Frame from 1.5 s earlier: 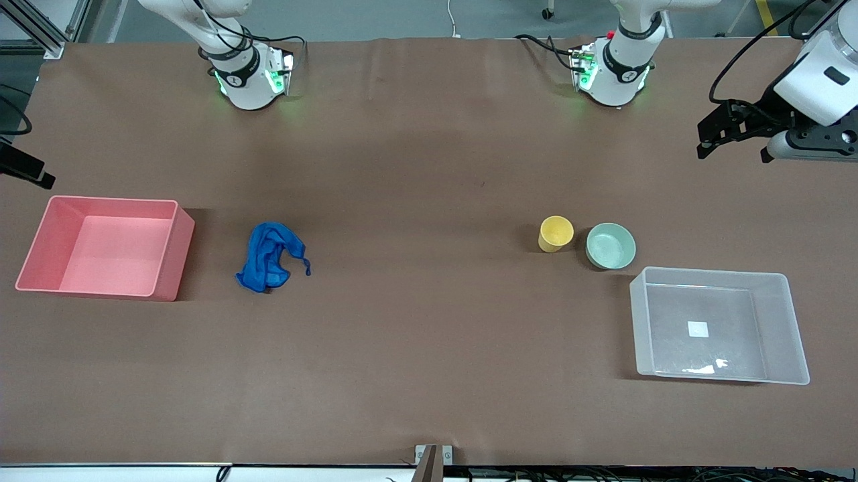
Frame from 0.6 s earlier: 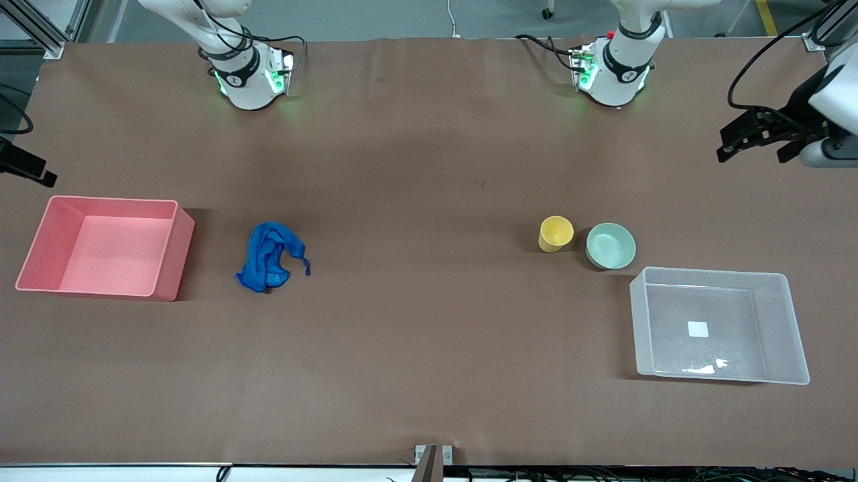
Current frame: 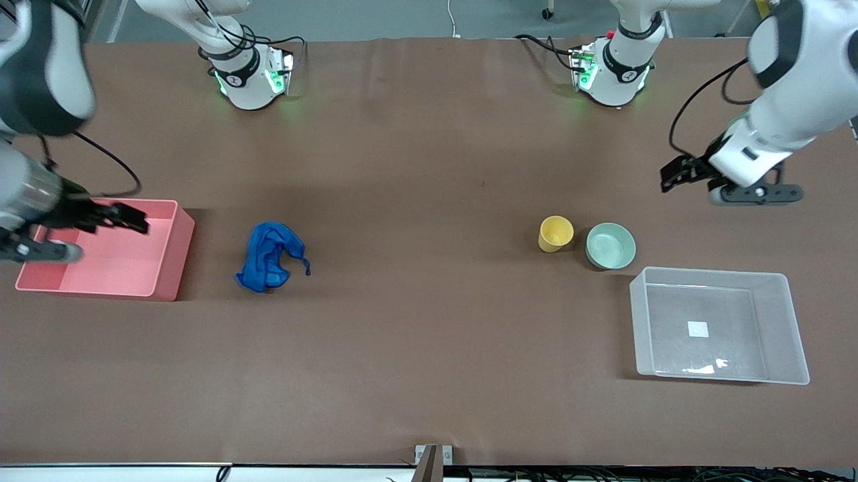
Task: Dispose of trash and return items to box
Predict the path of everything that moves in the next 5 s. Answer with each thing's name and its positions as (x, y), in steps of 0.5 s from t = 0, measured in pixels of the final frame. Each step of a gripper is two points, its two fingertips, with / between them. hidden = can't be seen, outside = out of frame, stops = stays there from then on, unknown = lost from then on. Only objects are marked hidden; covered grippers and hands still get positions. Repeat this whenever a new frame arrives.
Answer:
blue cloth: (272, 257) (272, 257) (272, 257) (272, 257) (272, 255) (229, 244) (119, 233) (119, 235) (128, 239) (137, 245) (137, 245)
mint green bowl: (610, 246) (610, 246) (610, 246) (610, 246) (606, 241) (649, 228) (677, 281) (679, 295) (679, 305) (679, 312) (680, 315)
robot's left gripper: (664, 189)/(707, 189) (631, 217)/(667, 217) (613, 239)/(645, 239) (614, 243)/(629, 242) (623, 245)/(625, 245) (674, 228)/(676, 228) (698, 284)/(700, 284) (705, 299)/(706, 300) (700, 308)/(701, 309) (698, 315)/(699, 316) (696, 319)/(706, 319)
robot's right gripper: (98, 229)/(145, 229) (184, 268)/(223, 265) (226, 270)/(260, 269) (235, 265)/(267, 265) (251, 263)/(258, 264) (211, 248)/(216, 249) (91, 240)/(97, 240) (60, 247)/(66, 246) (103, 247)/(109, 246) (95, 254)/(120, 251) (42, 242)/(84, 241)

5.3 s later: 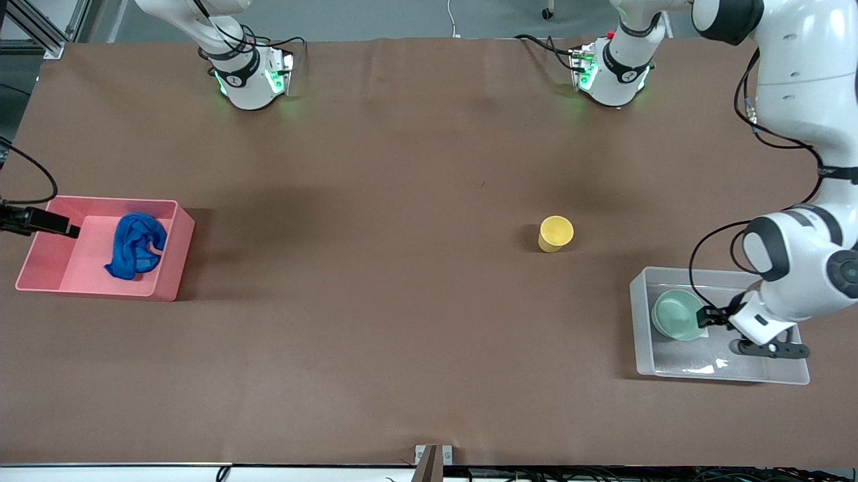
yellow cup: (555, 234) (555, 234) (555, 234) (555, 234) (555, 234) (555, 234) (557, 233) (568, 237) (626, 260) (690, 291) (706, 306)
robot's left gripper: (702, 325)/(728, 327) (722, 291)/(770, 294) (726, 195)/(782, 197) (682, 178)/(734, 181) (597, 214)/(638, 220) (562, 231)/(596, 238) (561, 232)/(579, 236) (573, 239)/(574, 240) (641, 260)/(643, 260) (705, 298)/(706, 298) (716, 309)/(718, 309)
robot's right gripper: (33, 230)/(77, 232) (39, 181)/(87, 188) (1, 175)/(51, 182) (1, 177)/(53, 184) (0, 173)/(53, 179) stops

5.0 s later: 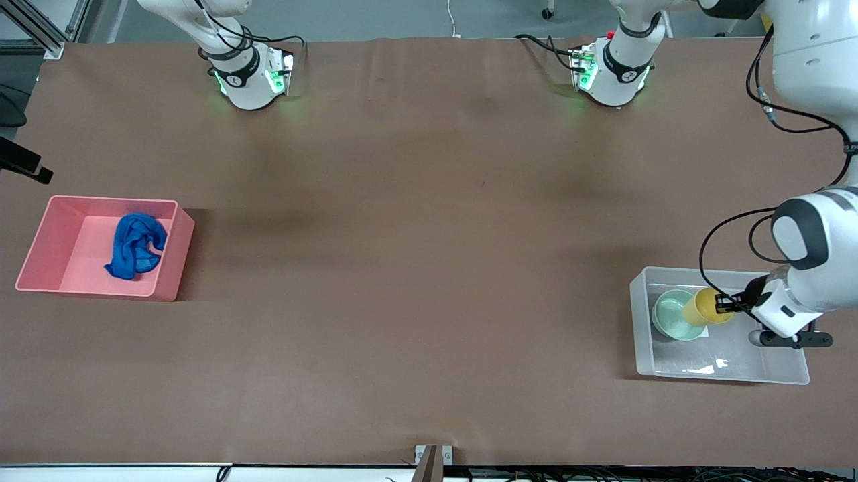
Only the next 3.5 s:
yellow cup: (706, 307) (693, 303) stops
robot's left gripper: (717, 310)/(719, 310) (703, 304)/(705, 304) (693, 309)/(712, 309) (733, 299)/(778, 303) (722, 206)/(773, 208) (755, 157)/(814, 159) (750, 155)/(811, 157) (746, 154)/(806, 157)

